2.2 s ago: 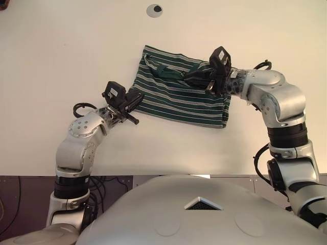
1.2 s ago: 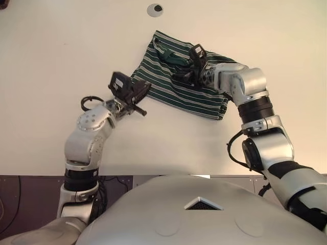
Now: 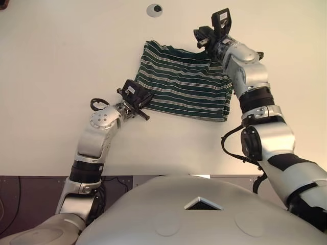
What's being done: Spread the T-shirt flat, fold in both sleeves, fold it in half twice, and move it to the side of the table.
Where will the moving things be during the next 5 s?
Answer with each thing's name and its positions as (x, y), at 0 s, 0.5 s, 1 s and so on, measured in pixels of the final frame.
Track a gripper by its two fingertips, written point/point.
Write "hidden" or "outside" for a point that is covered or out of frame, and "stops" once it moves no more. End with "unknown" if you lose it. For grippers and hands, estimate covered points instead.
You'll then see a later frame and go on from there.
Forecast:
green striped T-shirt: (184, 83) (158, 67) (158, 67) (158, 67) (152, 70) (146, 72) (142, 73) (142, 73) (142, 73) (149, 77) (156, 81)
left gripper: (150, 92)/(154, 94) (102, 28)/(109, 28) (151, 63)/(155, 67) (167, 107)/(170, 110) (150, 109)/(153, 113) (134, 111)/(137, 115) (122, 113)/(124, 117) (126, 115)/(128, 118) (131, 116)/(133, 119) (132, 104)/(134, 107) (133, 91)/(135, 95)
right gripper: (194, 30)/(200, 27) (204, 23)/(209, 18) (195, 65)/(199, 59) (200, 64)/(204, 59) (194, 77)/(197, 73) (188, 89)/(190, 86) (183, 99)/(184, 97) (180, 100)/(181, 98) (178, 102)/(179, 99) (183, 86)/(184, 83) (188, 70)/(189, 67)

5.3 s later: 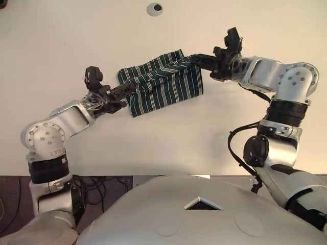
green striped T-shirt: (161, 83) (156, 81) (156, 76) (156, 71) (157, 67) (156, 67) (155, 67) (155, 67) (188, 58) (224, 50) (225, 56)
left gripper: (133, 84)/(135, 87) (125, 79)/(127, 83) (121, 61)/(124, 63) (118, 39)/(122, 41) (118, 30)/(125, 30) (123, 44)/(130, 46) (120, 50)/(128, 52) (107, 39)/(116, 40) (100, 40)/(110, 39) (97, 44)/(108, 44) (95, 44)/(105, 44)
right gripper: (191, 60)/(192, 57) (181, 57)/(182, 54) (180, 39)/(182, 36) (181, 16)/(183, 13) (173, 34)/(176, 30) (179, 51)/(182, 47) (182, 54)/(184, 50) (170, 58)/(173, 52) (200, 58)/(202, 53) (232, 62)/(235, 58) (221, 64)/(224, 61)

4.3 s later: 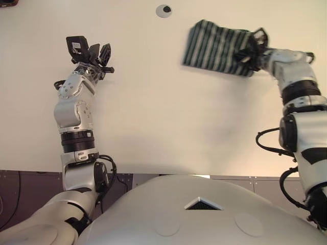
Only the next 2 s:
green striped T-shirt: (221, 50) (229, 52) (220, 63) (244, 52) (242, 51)
left gripper: (99, 44)/(109, 43) (96, 45)/(106, 44) (93, 43)/(104, 42) (97, 44)/(107, 43) (109, 60)/(120, 60)
right gripper: (234, 57)/(237, 52) (230, 70)/(233, 67) (208, 55)/(211, 51) (240, 52)/(244, 48) (256, 34)/(267, 33)

